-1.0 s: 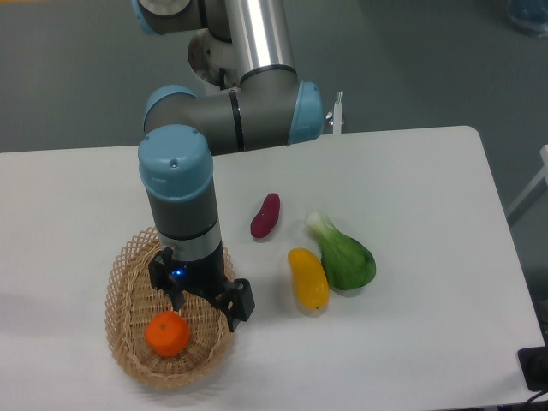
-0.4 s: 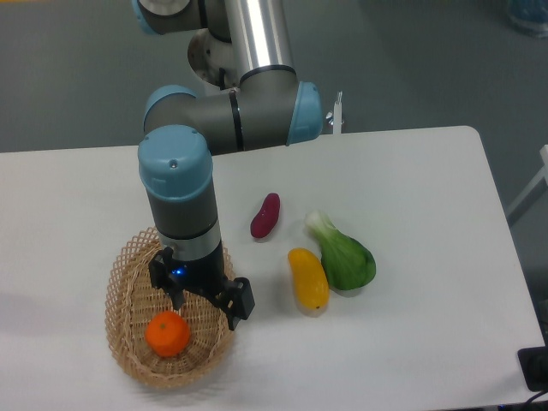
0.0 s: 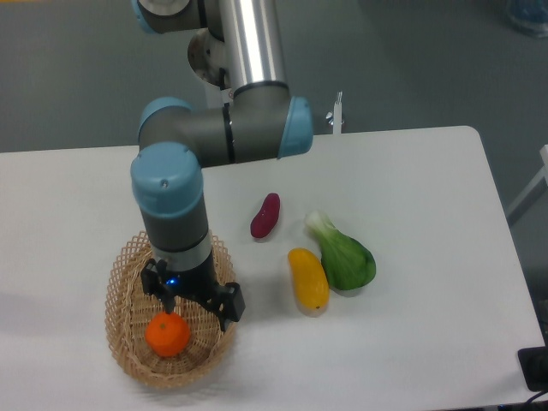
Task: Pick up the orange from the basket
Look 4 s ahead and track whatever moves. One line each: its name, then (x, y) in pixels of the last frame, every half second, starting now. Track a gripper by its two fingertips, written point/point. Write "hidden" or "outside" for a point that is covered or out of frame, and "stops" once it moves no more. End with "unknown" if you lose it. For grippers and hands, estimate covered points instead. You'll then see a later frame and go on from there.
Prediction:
orange: (167, 334) (167, 334) (167, 334) (166, 336) (164, 337) (188, 334) (246, 319) (324, 291) (368, 272)
gripper: (228, 325)/(177, 309) (190, 330)/(143, 315) (189, 332)/(144, 317) (191, 339)/(146, 325) (183, 337)/(150, 327) (190, 343)/(153, 332) (266, 320)/(231, 307) (344, 297)/(306, 280) (390, 278)/(353, 259)

